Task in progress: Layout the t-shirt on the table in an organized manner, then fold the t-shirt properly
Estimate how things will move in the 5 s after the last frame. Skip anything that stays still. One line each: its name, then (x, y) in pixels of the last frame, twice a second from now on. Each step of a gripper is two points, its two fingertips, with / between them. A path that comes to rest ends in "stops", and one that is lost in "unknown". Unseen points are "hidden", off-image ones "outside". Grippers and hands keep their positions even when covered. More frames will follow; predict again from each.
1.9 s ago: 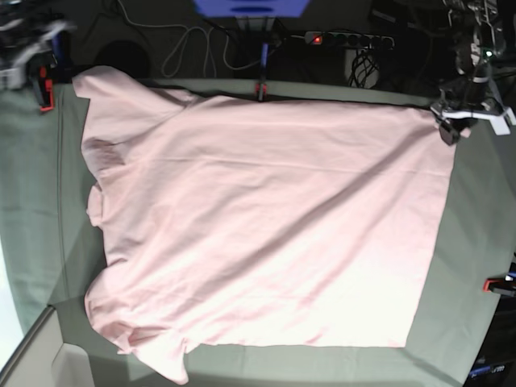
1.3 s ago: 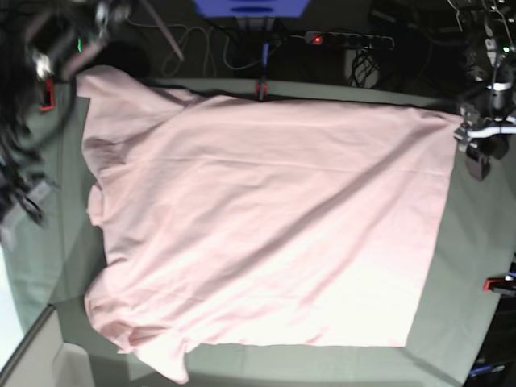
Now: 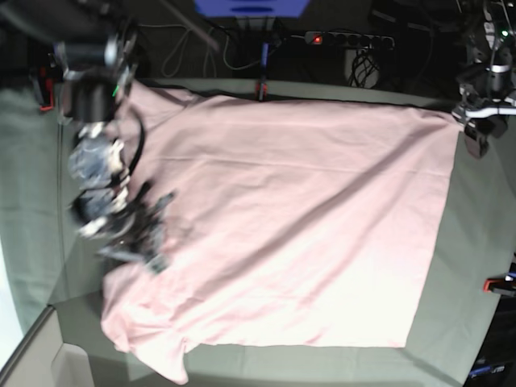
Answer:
robot's left gripper: (495, 139)/(477, 156) (459, 171)/(441, 189) (452, 161)/(433, 178) (450, 153)/(432, 169) (451, 146)/(432, 163) (451, 144)/(432, 160) (460, 178)/(440, 195) (452, 165)/(433, 182) (451, 165)/(432, 182) (451, 164)/(432, 180) (450, 154)/(432, 170)
robot's right gripper: (165, 235)/(164, 236) (175, 221)/(175, 221) (124, 250)/(104, 258) (129, 282)/(110, 283) (149, 265)/(137, 266) (123, 297)/(122, 297) (104, 278)/(101, 278) (136, 237)/(118, 238) (125, 219)/(105, 222) (157, 215)/(137, 221) (130, 226)/(129, 226)

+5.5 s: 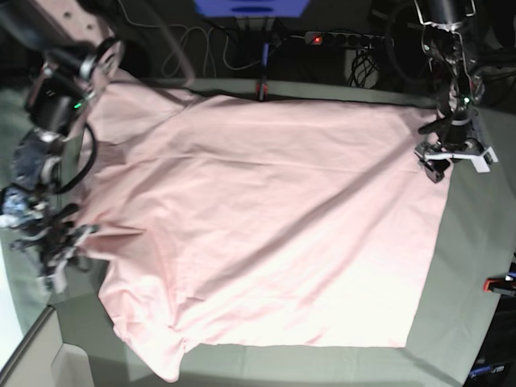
robot's left gripper: (451, 157)/(433, 173) (452, 157)/(434, 173) (452, 160)/(434, 177) (479, 146)/(459, 162) (465, 102)/(447, 118) (461, 107)/(450, 115) (450, 116)/(449, 116) (450, 116)/(448, 117) (450, 121)/(449, 122) stops
robot's right gripper: (74, 257)/(74, 257) (47, 229)/(46, 229) (40, 251)/(21, 249) (49, 180)/(27, 179) (62, 146)/(38, 147) (61, 128)/(38, 128) (54, 113)/(32, 112) (78, 92)/(57, 91) (95, 107)/(71, 106) (96, 96)/(72, 95) (79, 93)/(53, 93)

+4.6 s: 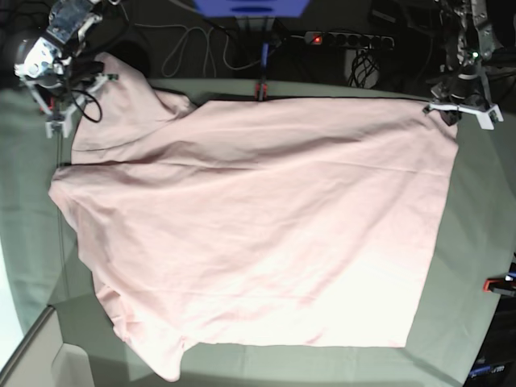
pink t-shirt: (252, 215) (252, 215) (252, 215) (252, 215) (252, 215) (249, 213) (248, 210) (245, 217) (238, 237) (240, 246) (241, 250)
robot's left gripper: (450, 122)/(449, 123) (450, 124)/(449, 125) (450, 123)/(449, 124) (450, 122)/(449, 123) (450, 123)/(449, 124) (455, 139)/(454, 140) (457, 136)/(456, 137) (459, 140)/(457, 141) (466, 196)/(464, 197) (459, 204)/(458, 206) (457, 222)/(456, 223)
robot's right gripper: (88, 94)/(64, 93) (79, 94)/(54, 93) (101, 84)/(76, 86) (104, 86)/(95, 87) (63, 120)/(62, 120) (71, 84)/(70, 84) (63, 68)/(62, 68) (64, 95)/(63, 95) (56, 143)/(55, 143) (69, 179)/(68, 179) (72, 211)/(72, 211)

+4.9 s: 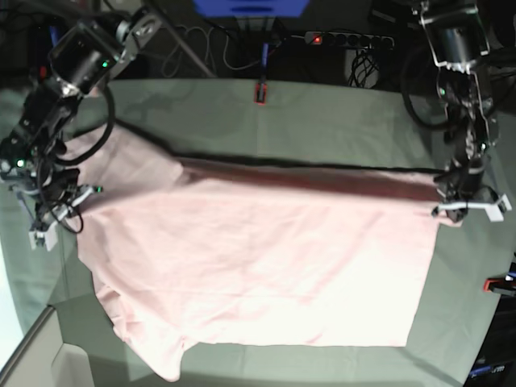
pink t-shirt: (241, 250) (242, 251) (243, 251) (244, 252) (244, 252) (244, 252) (244, 251) (244, 250) (244, 249) (245, 260) (246, 266)
robot's left gripper: (456, 216)/(455, 217) (437, 236)/(435, 237) (449, 229)/(436, 239) (461, 208)/(430, 230) (457, 178)/(426, 200) (443, 187)/(440, 189) (445, 188)/(444, 188) (445, 188)/(444, 188) (445, 188)/(444, 188) (449, 191)/(448, 191) (456, 235)/(455, 236)
robot's right gripper: (74, 206)/(73, 206) (80, 213)/(79, 213) (93, 218)/(89, 218) (66, 219)/(45, 216) (55, 173)/(34, 171) (43, 161)/(23, 158) (61, 127)/(39, 125) (76, 155)/(56, 151) (63, 152)/(61, 151) (35, 162)/(33, 162) (33, 222)/(31, 222)

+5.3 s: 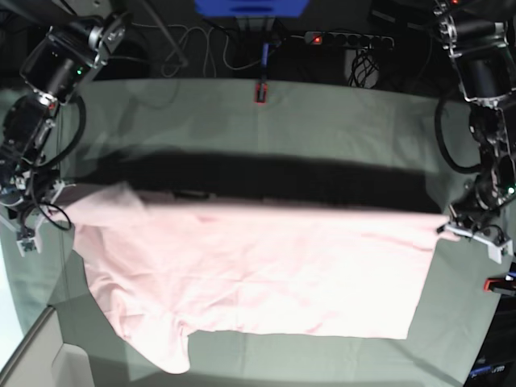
pink t-shirt: (246, 267) (247, 265) (248, 264) (250, 233) (252, 202) (251, 193) (250, 190) stops
robot's left gripper: (459, 229)/(458, 229) (467, 260)/(465, 261) (456, 212)/(454, 213) (477, 161)/(476, 162) (473, 130)/(472, 131) (474, 120)/(473, 121) (479, 119)/(468, 129) (503, 136)/(491, 147) (514, 165)/(491, 188) outside/(491, 193) outside/(492, 197)
robot's right gripper: (35, 203)/(32, 204) (19, 249)/(16, 249) (32, 195)/(29, 195) (36, 134)/(34, 135) (53, 98)/(51, 98) (50, 92)/(48, 92) (53, 82)/(48, 83) (21, 101)/(3, 99) (45, 216)/(23, 216) (104, 268)/(78, 268) (116, 258)/(92, 258)

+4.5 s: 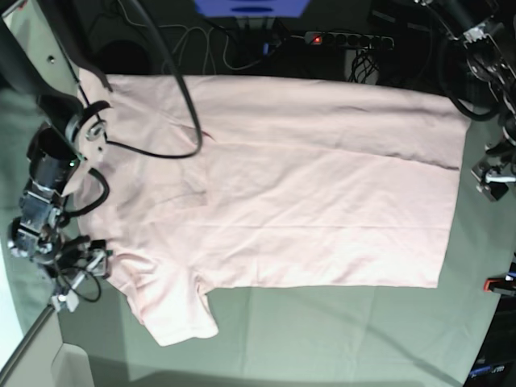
robot's left gripper: outside/(491, 193) outside/(492, 197) (499, 230)/(475, 255) (475, 256)/(446, 275) (462, 261)/(431, 275) (469, 249)/(439, 263) (457, 238)/(427, 247) (440, 243)/(439, 243) stops
robot's right gripper: (104, 268)/(78, 268) (116, 258)/(92, 258) (105, 258)/(104, 258) (88, 272)/(87, 272) (95, 257)/(94, 257) (93, 259)/(92, 258) (94, 259)/(93, 259) (104, 259)/(84, 258) (116, 255)/(93, 253) (104, 254)/(95, 253) (89, 257)/(88, 257)

